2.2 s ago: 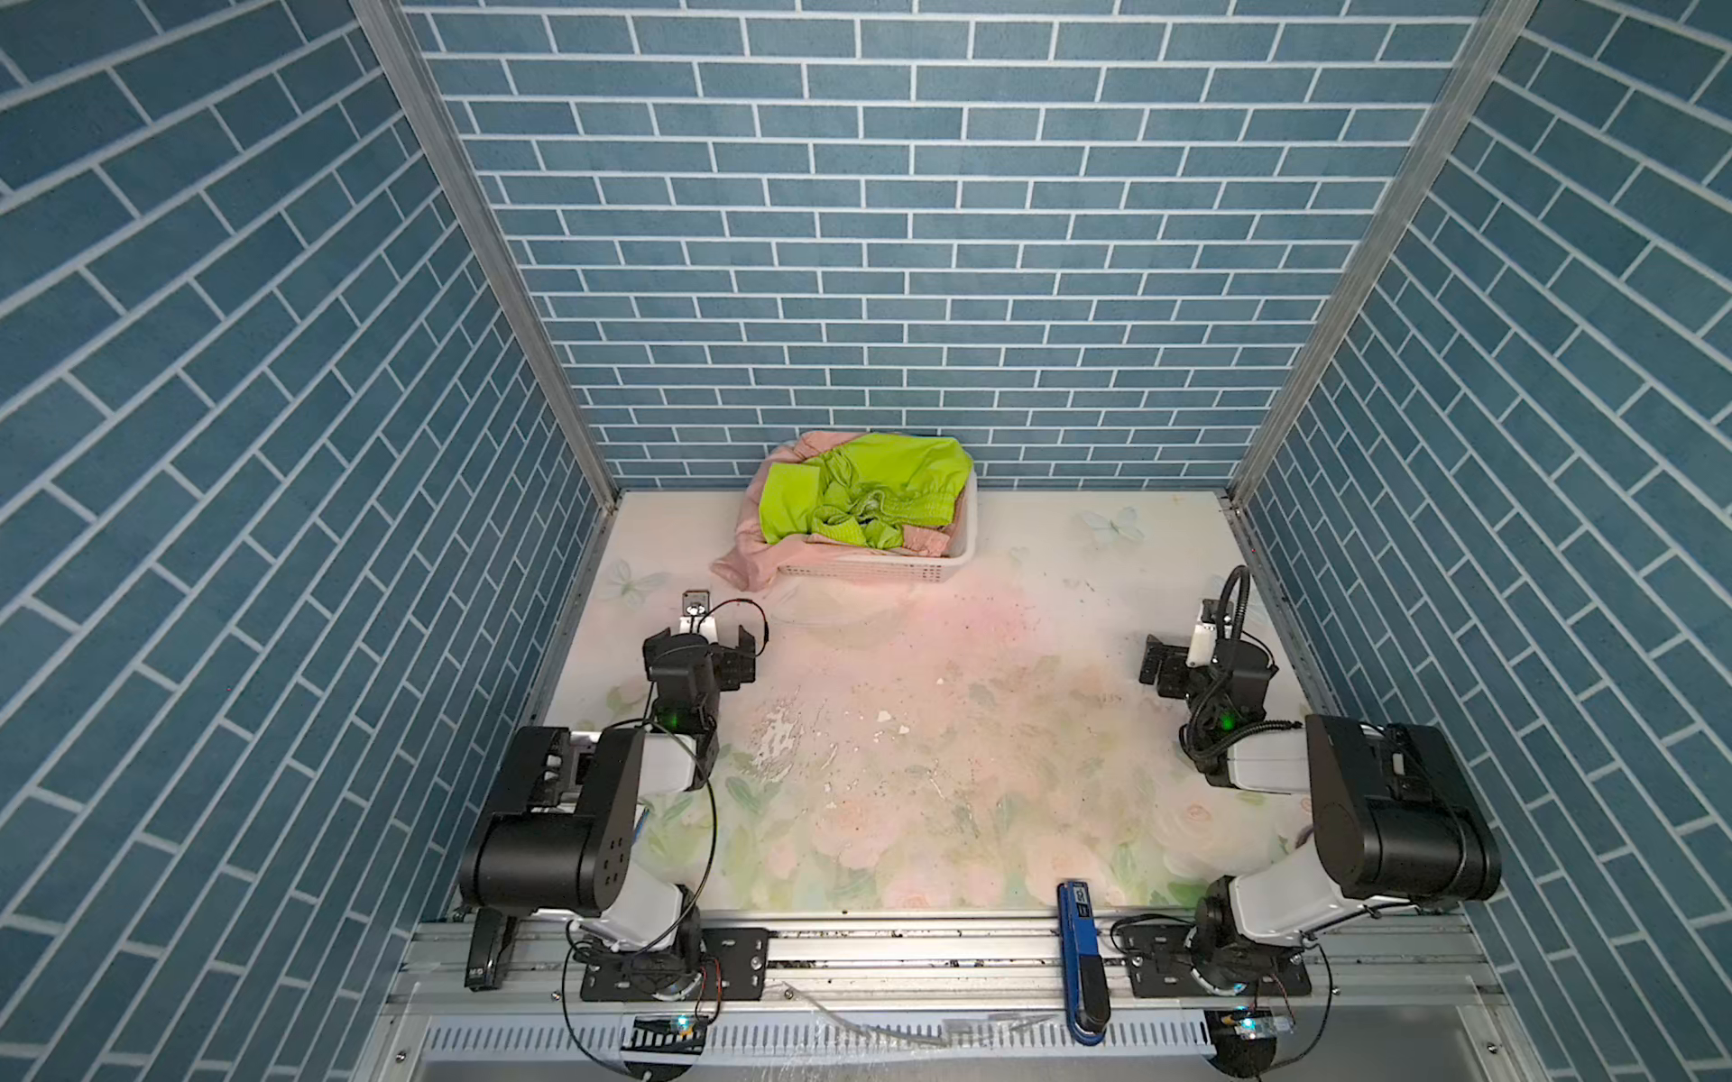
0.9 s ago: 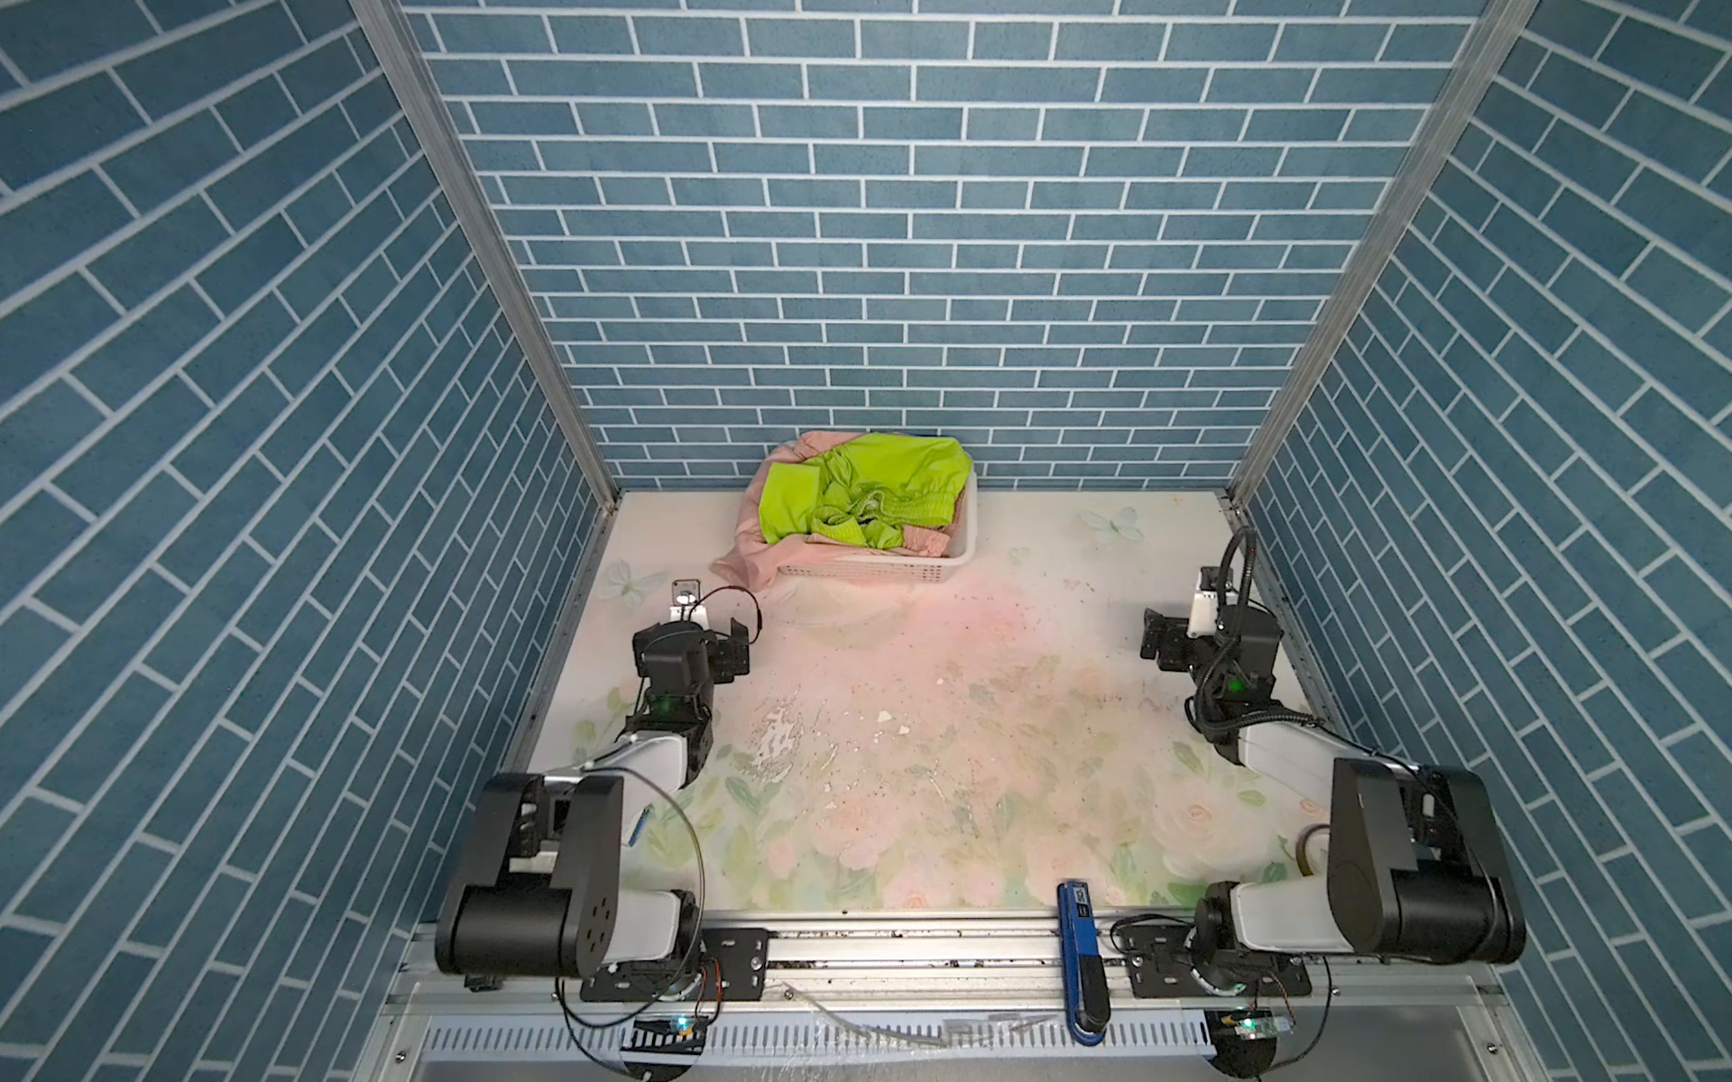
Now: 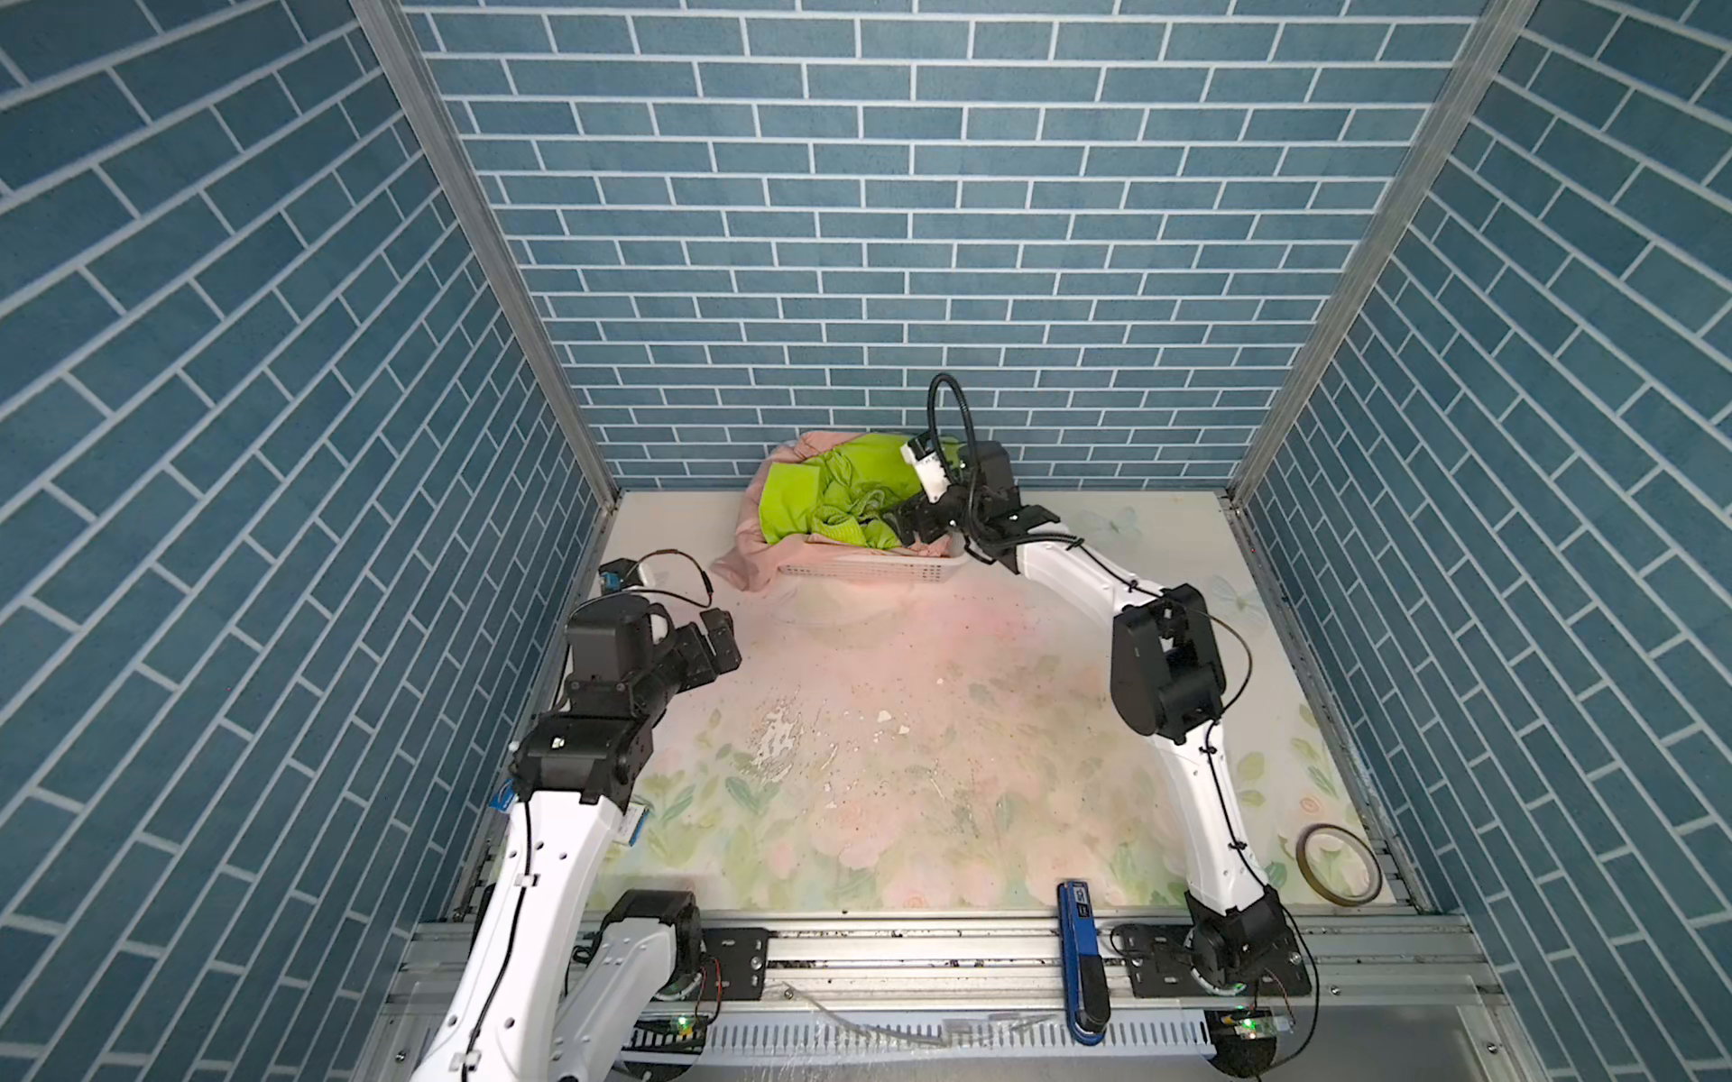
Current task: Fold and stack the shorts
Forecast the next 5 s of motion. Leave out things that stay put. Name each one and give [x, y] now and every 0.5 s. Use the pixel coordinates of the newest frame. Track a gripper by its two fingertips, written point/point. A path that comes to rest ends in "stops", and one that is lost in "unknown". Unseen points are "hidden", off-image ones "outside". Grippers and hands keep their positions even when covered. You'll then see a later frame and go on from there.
lime green shorts: [863, 490] [863, 490] [863, 485] [863, 486] [863, 488] [863, 490] [863, 490] [863, 490] [863, 484] [863, 476] [975, 498]
robot's left gripper: [658, 641]/[730, 617] [671, 658]/[742, 635] [675, 660]/[745, 637] [687, 659]/[755, 638] [688, 660]/[756, 639] [689, 664]/[757, 643] [690, 665]/[758, 644] [690, 667]/[758, 646] [691, 667]/[759, 646] [713, 655]/[780, 640] [748, 610]/[817, 607]
robot's right gripper: [876, 512]/[916, 486] [825, 530]/[853, 512] [839, 517]/[841, 517] [832, 489]/[842, 483] [830, 502]/[850, 489] [830, 512]/[841, 506] [816, 525]/[841, 509] [831, 515]/[832, 515] [844, 465]/[845, 464] [894, 394]/[895, 393] [1095, 334]/[1097, 333]

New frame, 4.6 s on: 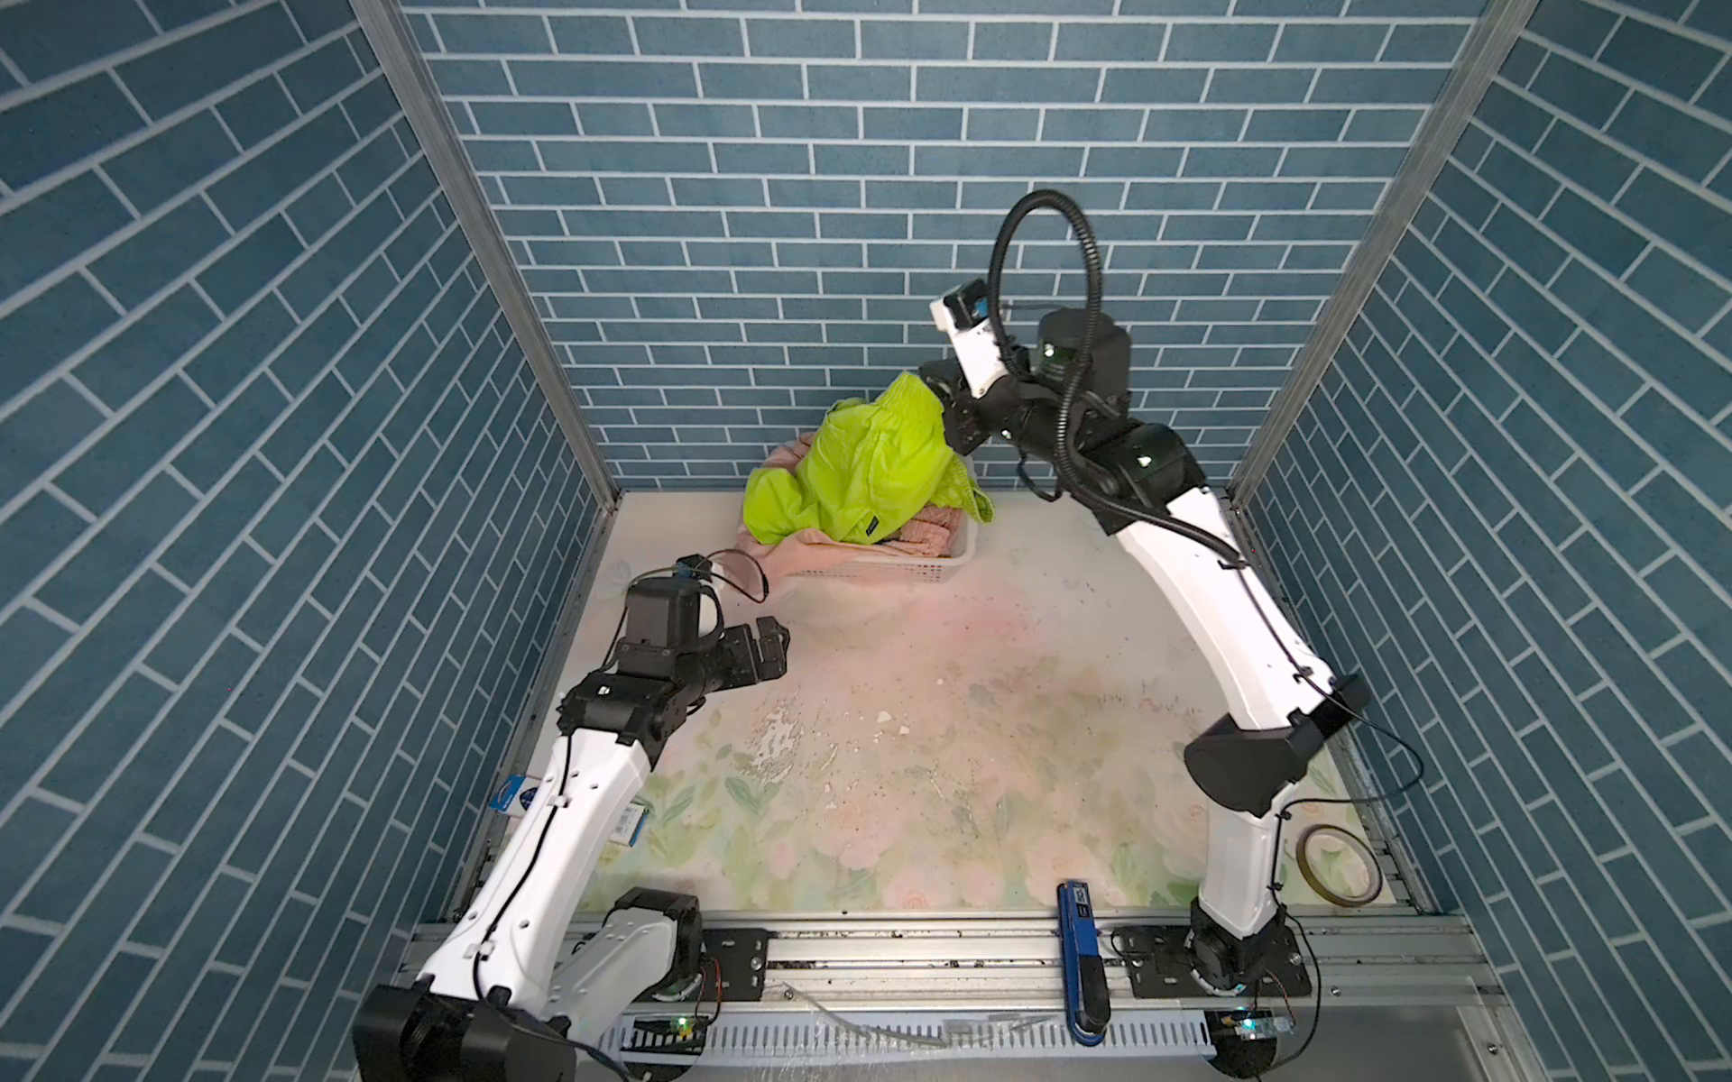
lime green shorts: [871, 468] [1001, 506] [1045, 601] [1085, 632] [1126, 664] [1139, 671] [1126, 670] [1095, 674] [1041, 665] [991, 652] [991, 649]
pink shorts: [828, 511] [836, 503] [836, 503] [834, 504] [832, 505] [827, 504] [757, 512] [697, 520] stops
white plastic basket: [866, 514] [866, 514] [866, 514] [864, 514] [862, 514] [857, 512] [788, 517] [726, 525] [712, 527] stops
robot's left gripper: [722, 647]/[789, 634] [750, 606]/[819, 604] [801, 571]/[869, 581] [857, 548]/[921, 565] [916, 546]/[973, 568] [923, 532]/[977, 555] [841, 531]/[897, 544] [770, 556]/[828, 570] [748, 523]/[812, 534] [781, 603]/[845, 605] [788, 653]/[851, 649]
robot's right gripper: [920, 370]/[921, 369] [1134, 348]/[1136, 347] [1233, 481]/[1234, 480] [1340, 448]/[1343, 448] [1105, 549]/[1106, 549] [1093, 559]/[1094, 558] [1067, 582]/[1068, 581] [1008, 594]/[1009, 594] [936, 542]/[953, 530] [1010, 656]/[1043, 627] [1010, 728]/[1031, 690]

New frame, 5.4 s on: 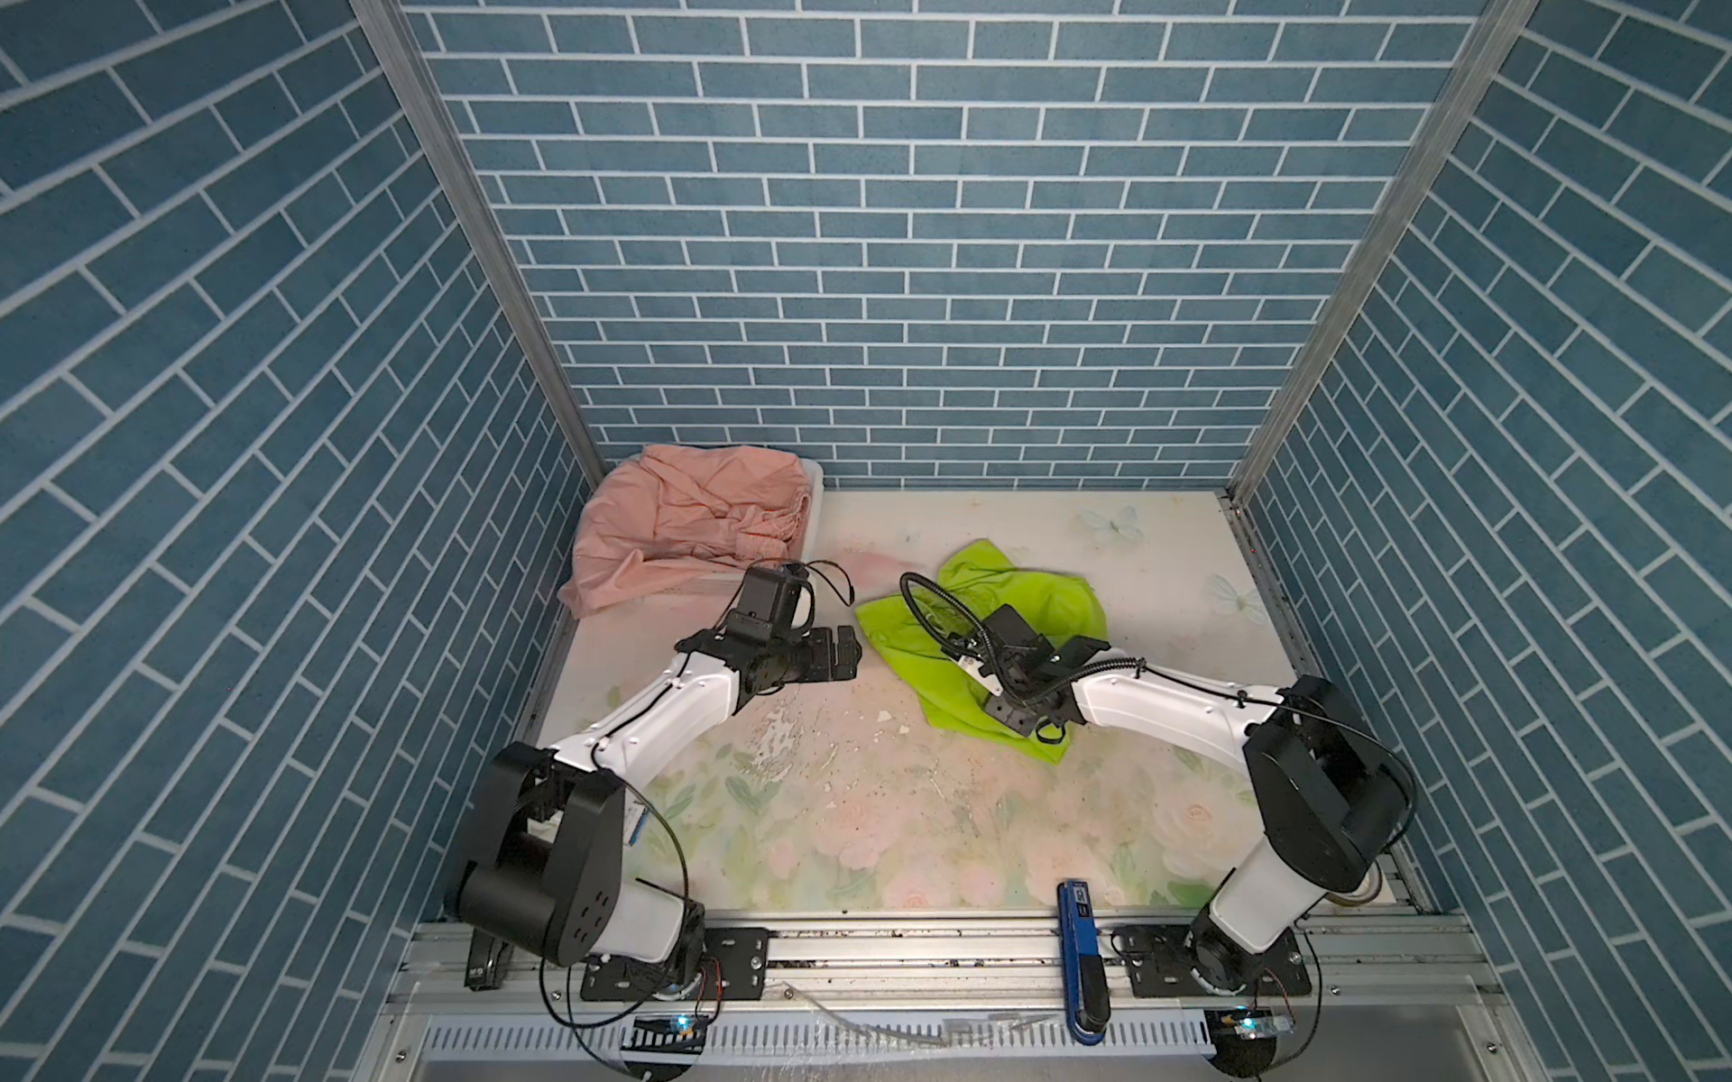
lime green shorts: [991, 646] [991, 646] [991, 646] [991, 646] [991, 646] [984, 646] [977, 649] [977, 649] [977, 649] [966, 637] [948, 616]
robot's left gripper: [800, 656]/[860, 652] [809, 659]/[869, 656] [810, 655]/[870, 652] [824, 639]/[882, 638] [859, 613]/[897, 611] [877, 605]/[880, 605] [869, 611]/[872, 612] [868, 614]/[871, 615] [867, 616]/[871, 616] [867, 613]/[871, 613] [844, 560]/[848, 561]
robot's right gripper: [1003, 705]/[1022, 672] [985, 695]/[1005, 660] [985, 702]/[1003, 670] [997, 664]/[997, 663] [1000, 660]/[1001, 659] [1015, 613]/[1016, 612] [995, 635]/[1019, 616] [995, 665]/[1018, 639] [987, 706]/[1007, 672] [995, 683]/[997, 679] [1053, 563]/[1055, 562]

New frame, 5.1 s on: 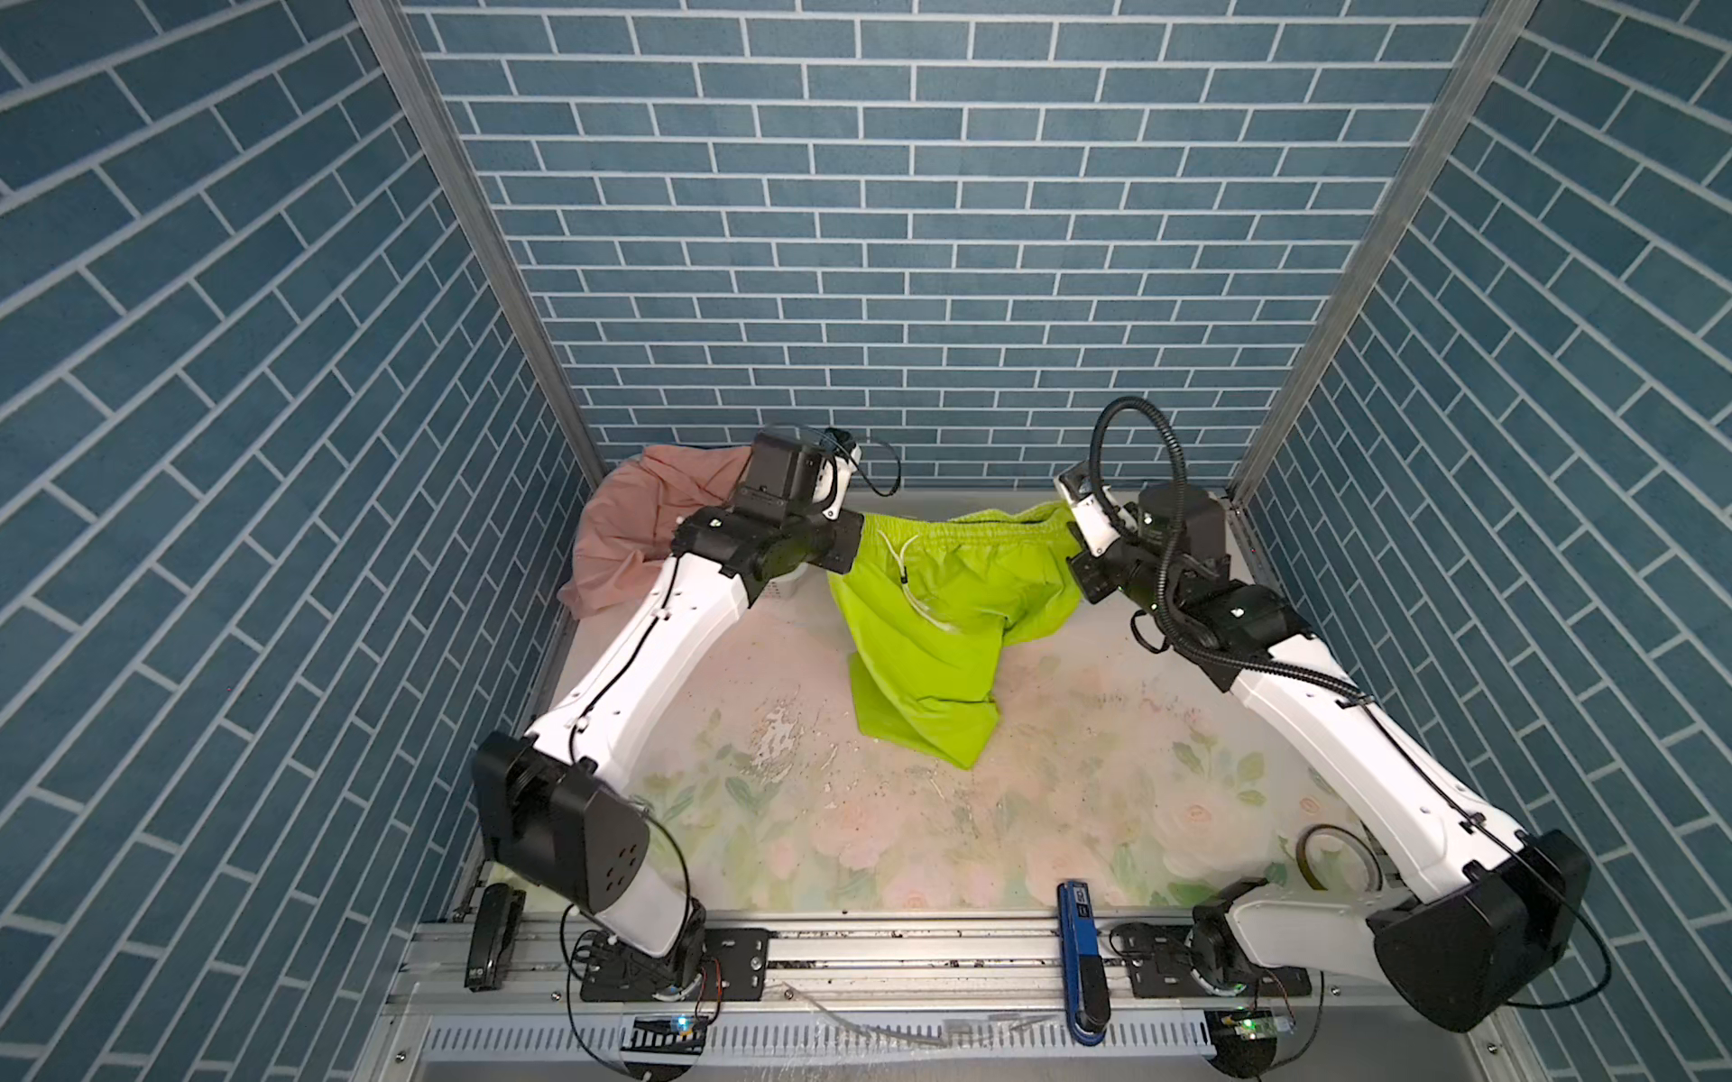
lime green shorts: [944, 611] [956, 581] [968, 573] [975, 637] stops
robot's left gripper: [845, 526]/[849, 528] [824, 430]/[830, 433] [797, 460]/[802, 463] [821, 472]/[826, 474] [804, 498]/[809, 501] [834, 483]/[839, 485] [863, 491]/[868, 492] [819, 482]/[884, 496] [863, 703]/[920, 727] [878, 732]/[934, 755] [873, 733]/[929, 755]
robot's right gripper: [1071, 524]/[1073, 523] [1125, 414]/[1128, 412] [1167, 446]/[1170, 444] [1122, 453]/[1124, 452] [1139, 494]/[1141, 492] [1125, 462]/[1127, 461] [1056, 473]/[1058, 472] [1071, 468]/[1100, 463] [1098, 717]/[1133, 718] [1091, 739]/[1123, 738] [1098, 745]/[1099, 745]

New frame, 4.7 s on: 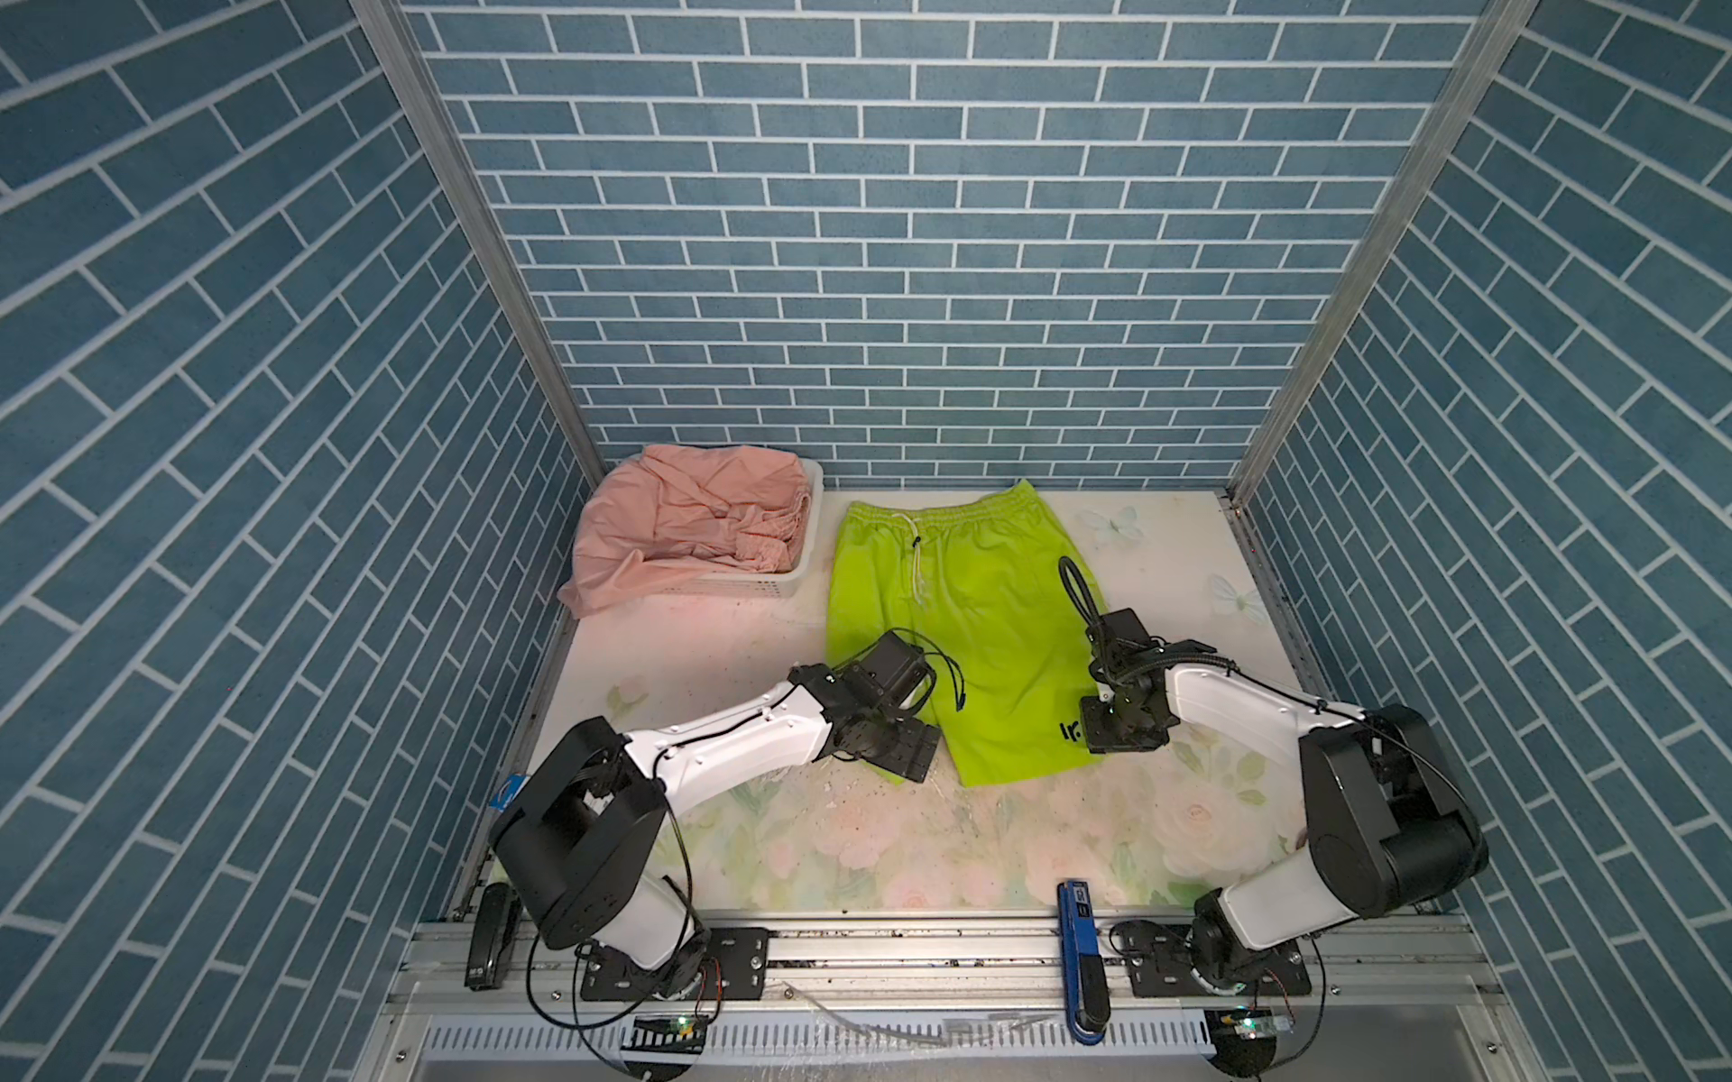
lime green shorts: [977, 638] [977, 638] [982, 633] [987, 631] [1008, 633] [1011, 671] [1012, 679] [1012, 679] [1012, 678] [1023, 674] [1039, 674]
robot's left gripper: [873, 737]/[930, 759] [872, 736]/[927, 758] [901, 747]/[952, 775] [912, 761]/[914, 763] [974, 739]/[975, 740] [960, 756]/[1000, 785] [874, 662]/[935, 683] [800, 660]/[865, 666] [799, 649]/[863, 653] [805, 640]/[868, 644] [831, 614]/[889, 617]
robot's right gripper: [1089, 744]/[1116, 743] [1103, 736]/[1104, 736] [1145, 680]/[1146, 680] [1153, 657]/[1154, 658] [1182, 620]/[1183, 621] [1192, 613]/[1203, 616] [1113, 648]/[1146, 653] [1047, 776]/[1076, 784] [1055, 781]/[1056, 782] [1134, 716]/[1134, 716] [1140, 680]/[1163, 687]

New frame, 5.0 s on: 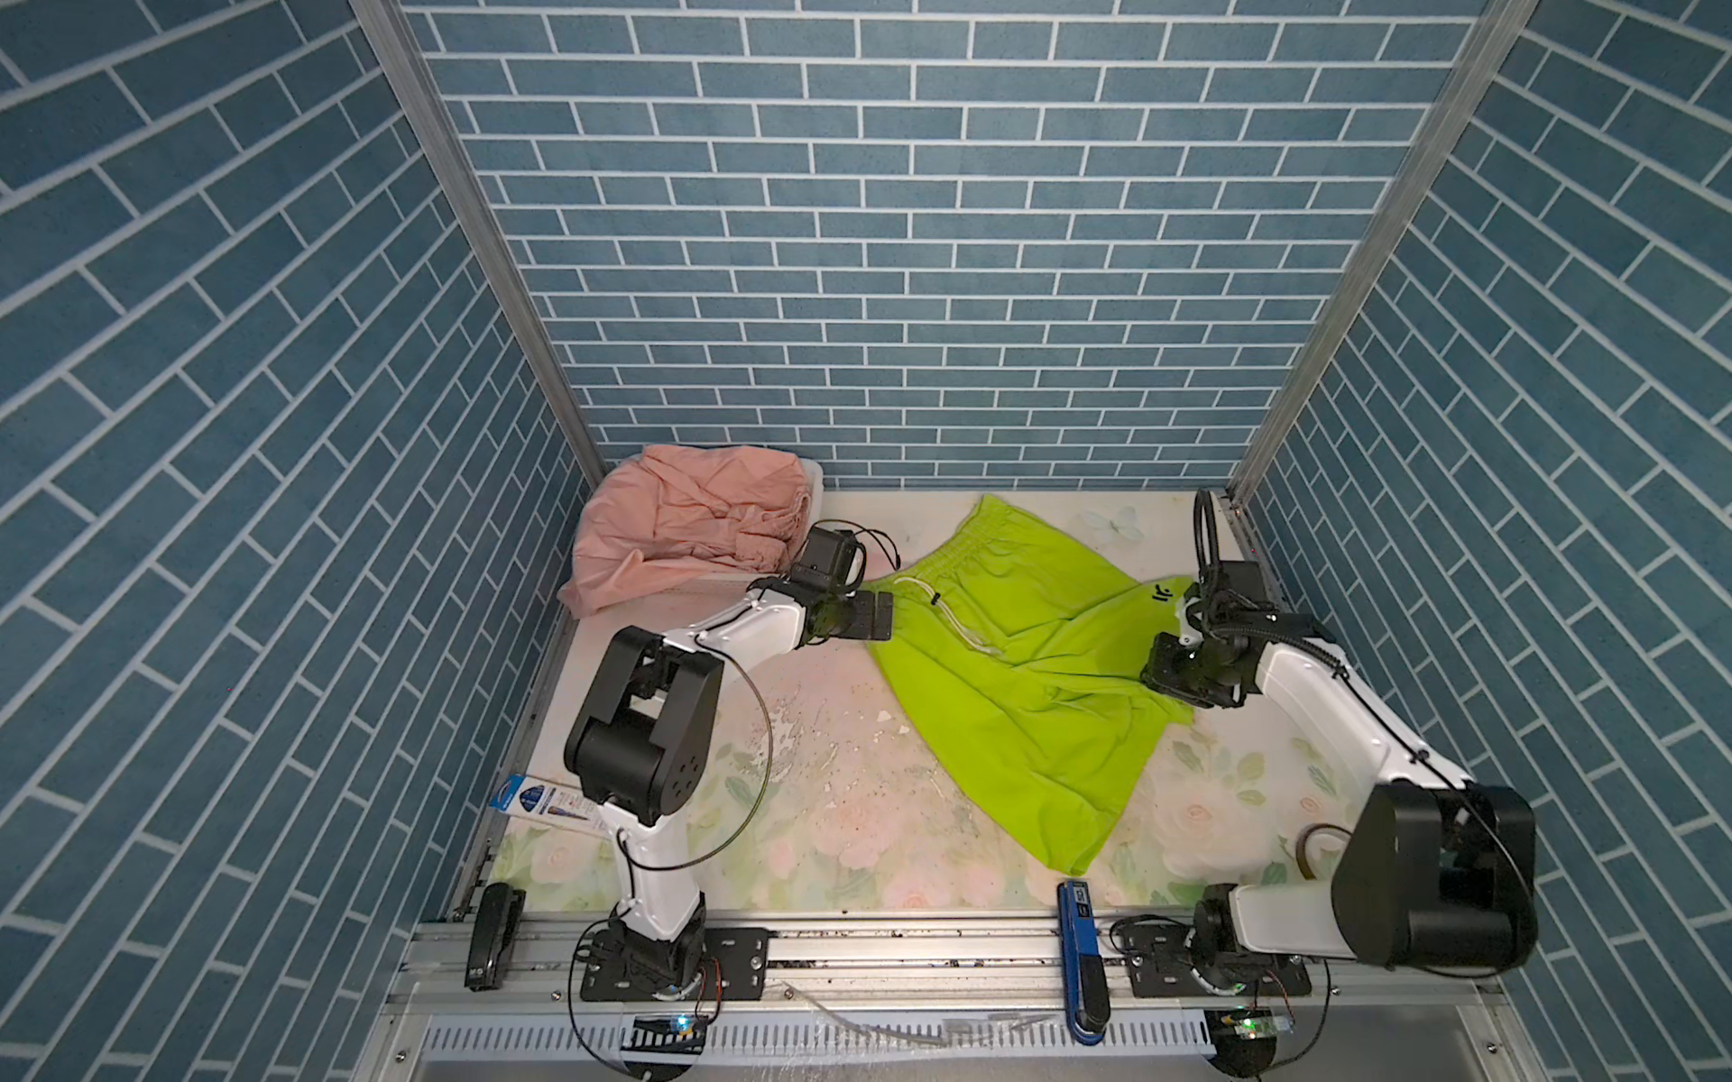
lime green shorts: [1039, 674] [1034, 671] [1018, 663] [1007, 625] [1005, 629] [1004, 630] [1004, 630] [999, 611] [988, 630] [981, 654] [977, 676]
robot's left gripper: [831, 614]/[889, 617] [856, 615]/[868, 615] [844, 630]/[846, 630] [834, 670]/[843, 668] [797, 695]/[859, 681] [783, 674]/[845, 669] [810, 672]/[859, 672] [833, 636]/[837, 637] [810, 686]/[814, 687] [794, 685]/[809, 685] [757, 702]/[825, 700]
robot's right gripper: [1140, 680]/[1163, 687] [1130, 753]/[1159, 768] [1129, 703]/[1129, 703] [1138, 610]/[1139, 610] [1155, 682]/[1190, 698] [1126, 752]/[1154, 770] [1139, 758]/[1139, 758] [1167, 692]/[1168, 692] [1191, 740]/[1191, 740] [1184, 730]/[1184, 730] [1135, 704]/[1168, 718]

